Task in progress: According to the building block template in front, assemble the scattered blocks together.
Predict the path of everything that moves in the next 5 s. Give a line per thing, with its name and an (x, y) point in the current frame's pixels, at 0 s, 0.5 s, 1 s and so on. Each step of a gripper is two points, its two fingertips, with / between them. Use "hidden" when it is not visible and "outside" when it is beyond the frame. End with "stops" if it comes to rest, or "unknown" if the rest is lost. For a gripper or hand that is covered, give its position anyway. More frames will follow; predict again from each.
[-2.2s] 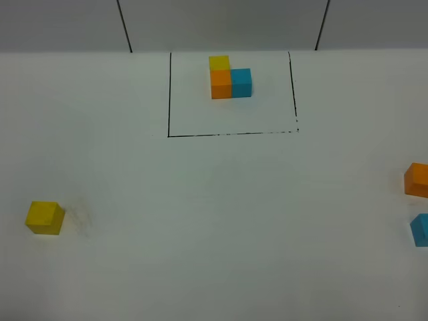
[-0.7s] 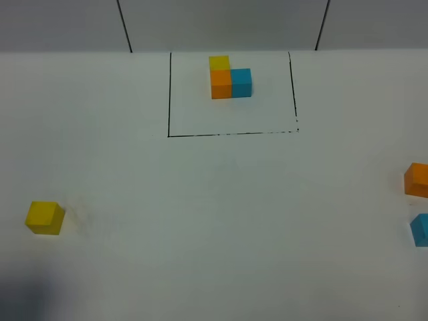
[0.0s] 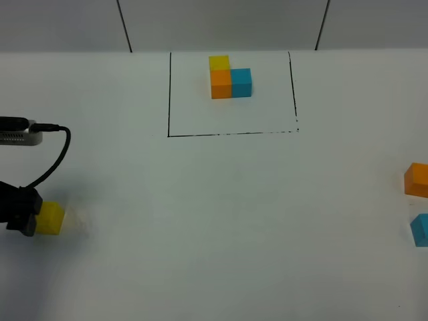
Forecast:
yellow block: (45, 218) (45, 218) (45, 218) (45, 218) (69, 176) (143, 129) (203, 132) (227, 153) (227, 153) (229, 150) (229, 150)
left gripper: (29, 233)/(0, 225) (35, 214)/(0, 212) (46, 220)/(9, 217) (56, 225)/(18, 223) (83, 184)/(51, 182) (146, 139)/(137, 128) (199, 144)/(205, 126) (223, 165)/(229, 145) (224, 165)/(230, 146) (226, 164)/(231, 143) (229, 146)/(230, 123)

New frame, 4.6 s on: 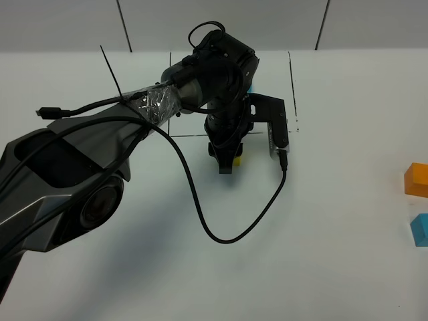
left gripper: (227, 164)/(231, 142) (230, 144)/(230, 120) (174, 115)/(147, 90) (62, 123)/(33, 107) (8, 151)/(0, 144) outside outside outside outside outside outside

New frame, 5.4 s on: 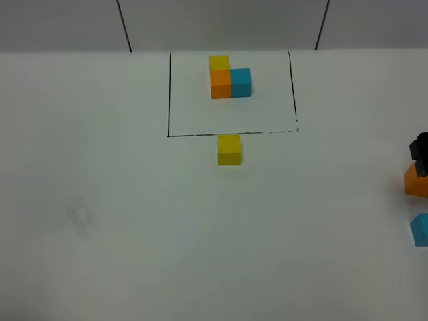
orange block: (420, 180) (420, 180) (420, 180) (421, 180) (407, 179) (315, 183) (255, 179) (231, 179) (227, 178) (228, 174) (230, 170)
right gripper: (421, 174)/(427, 169) (421, 172)/(427, 169) (408, 182)/(427, 179) (405, 188)/(427, 185) (394, 186)/(424, 183) (303, 193)/(332, 190) (241, 191)/(271, 188) (215, 190)/(246, 188) (211, 188)/(242, 187) (212, 184)/(243, 183) (213, 182)/(245, 180)

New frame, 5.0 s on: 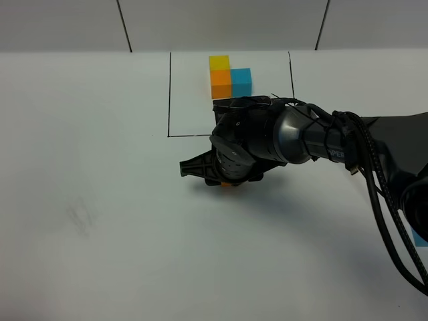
right gripper: (213, 182)/(245, 180) (213, 182)/(245, 180) (213, 182)/(245, 180) (220, 173)/(296, 170) (342, 177)/(409, 174) (420, 212)/(427, 212) (425, 223)/(427, 224) (414, 225)/(427, 227) (410, 232)/(427, 234) (417, 238)/(427, 239) (417, 243)/(427, 238)

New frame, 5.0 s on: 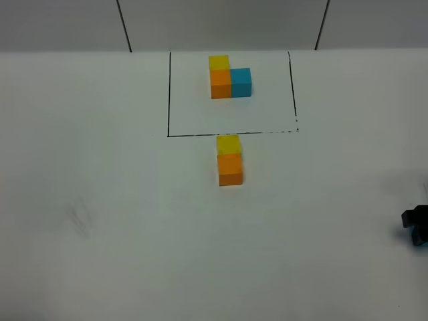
blue block: (425, 230) hidden (352, 169) (292, 165) (274, 166) (265, 166) (261, 167) (261, 168) (258, 168) (254, 168) (251, 168)
right gripper: (417, 243)/(427, 238) (425, 224)/(425, 208) (359, 183)/(354, 162) (300, 177)/(293, 158) (280, 180)/(278, 159) (272, 180)/(271, 160) (269, 181)/(267, 160) (269, 182)/(267, 160) (266, 182)/(264, 161) (261, 183)/(260, 161) (258, 183)/(258, 161)

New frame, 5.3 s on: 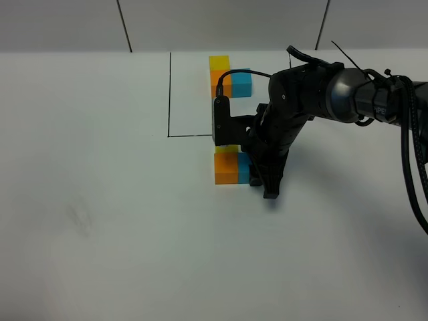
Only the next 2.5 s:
right gripper: (256, 183)/(257, 161) (270, 186)/(269, 148) (416, 161)/(416, 129) outside outside outside

